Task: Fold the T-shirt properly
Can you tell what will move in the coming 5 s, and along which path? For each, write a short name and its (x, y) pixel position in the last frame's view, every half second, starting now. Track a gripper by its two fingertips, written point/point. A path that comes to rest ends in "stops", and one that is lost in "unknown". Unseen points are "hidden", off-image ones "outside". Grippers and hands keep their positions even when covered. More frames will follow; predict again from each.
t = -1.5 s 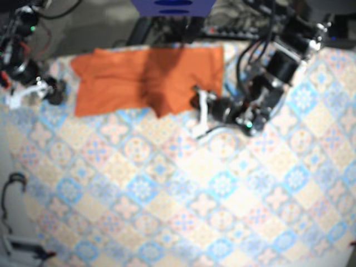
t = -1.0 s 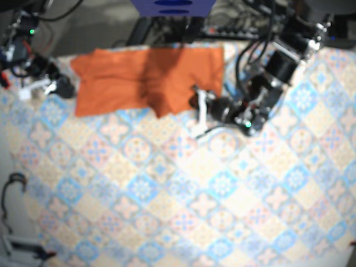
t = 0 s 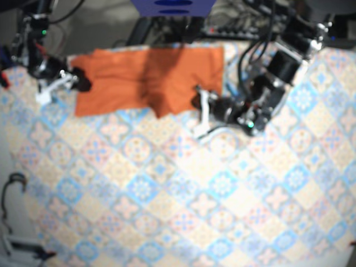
orange T-shirt: (149, 81) (150, 81) (150, 81) (151, 81) (160, 81) (170, 80) (175, 81) (180, 81) (185, 82) (191, 84) (194, 84)
robot's left gripper: (201, 96)/(201, 96) (201, 97)/(201, 97) (201, 97)/(201, 97) (215, 122)/(215, 122) (231, 130)/(231, 130) (237, 123)/(237, 123) (237, 122)/(237, 122) (241, 119)/(241, 119) (240, 119)/(240, 119) (245, 118)/(245, 118) (245, 118)/(245, 118)
robot's right gripper: (93, 80)/(82, 75) (104, 79)/(93, 75) (101, 75)/(99, 74) (99, 82)/(98, 82) (117, 73)/(115, 74) (142, 68)/(140, 69) (149, 74)/(147, 75) (165, 80)/(164, 82) (181, 82)/(180, 84) (195, 87)/(194, 89) (205, 84)/(204, 87)

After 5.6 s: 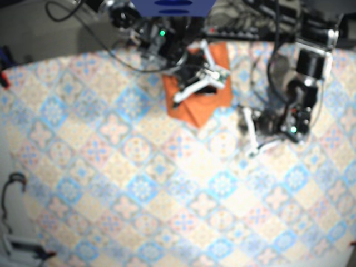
robot's left gripper: (246, 118)/(246, 118) (246, 118)/(246, 118) (246, 118)/(246, 118) (249, 120)/(249, 120) (249, 120)/(249, 120) (249, 120)/(249, 120) (249, 119)/(249, 119) (254, 119)/(254, 119) stops
robot's right gripper: (211, 86)/(210, 89) (211, 86)/(210, 88) (214, 85)/(213, 88) (216, 82)/(211, 91) (219, 82)/(213, 93) (186, 106)/(179, 115) (202, 80)/(198, 90) (208, 66)/(209, 77) (200, 100)/(198, 112) (203, 78)/(200, 88) (204, 83)/(201, 93)

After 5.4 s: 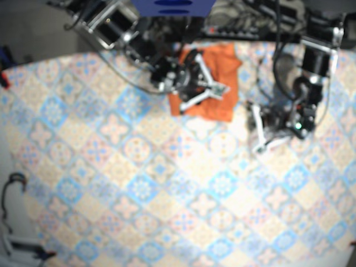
robot's left gripper: (257, 115)/(257, 115) (259, 98)/(259, 98) (271, 84)/(271, 84) (281, 57)/(281, 57) (288, 53)/(288, 53) (271, 58)/(271, 57) (246, 55)/(246, 55) (245, 38)/(245, 38) (237, 37)/(237, 37) (239, 41)/(239, 41) (240, 56)/(240, 55)
robot's right gripper: (202, 78)/(199, 87) (204, 91)/(201, 101) (203, 96)/(199, 107) (191, 111)/(185, 122) (185, 116)/(179, 126) (178, 122)/(172, 131) (175, 123)/(169, 133) (174, 121)/(168, 130) (173, 119)/(166, 128) (170, 115)/(164, 123) (170, 115)/(164, 123)

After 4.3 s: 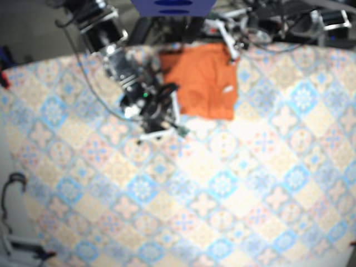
orange T-shirt: (201, 82) (201, 85) (200, 86) (199, 89) (198, 94) (204, 113) (205, 118) stops
robot's left gripper: (239, 41)/(239, 41) (240, 54)/(240, 54) (239, 60)/(239, 60) (239, 68)/(239, 68) (239, 78)/(239, 78) (249, 109)/(249, 109) (254, 123)/(254, 123) (250, 129)/(250, 129) (243, 131)/(243, 131) (261, 129)/(261, 129) (259, 119)/(259, 119)
robot's right gripper: (171, 116)/(164, 125) (171, 115)/(164, 124) (168, 108)/(162, 117) (164, 107)/(158, 115) (162, 107)/(156, 115) (162, 106)/(156, 115) (163, 103)/(157, 111) (166, 100)/(161, 108) stops

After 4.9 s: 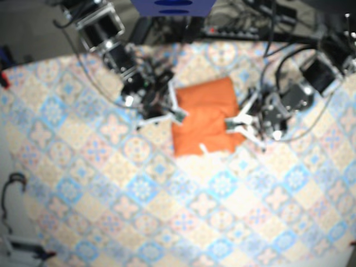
orange T-shirt: (205, 118) (203, 119) (200, 120) (198, 121) stops
robot's left gripper: (259, 118)/(259, 118) (257, 124)/(257, 124) (240, 129)/(240, 129) (234, 132)/(234, 132) (236, 133)/(236, 133) (260, 132)/(260, 132) (312, 112)/(312, 112) (328, 40)/(328, 40) (304, 5)/(304, 5) (247, 31)/(247, 31) (206, 35)/(206, 35)
robot's right gripper: (167, 99)/(161, 108) (167, 99)/(161, 108) (167, 98)/(162, 106) (167, 98)/(162, 106) (168, 95)/(162, 104) (152, 99)/(146, 107) (72, 94)/(64, 100) (44, 53)/(35, 59) (69, 10)/(61, 13) outside (154, 15)/(148, 11)

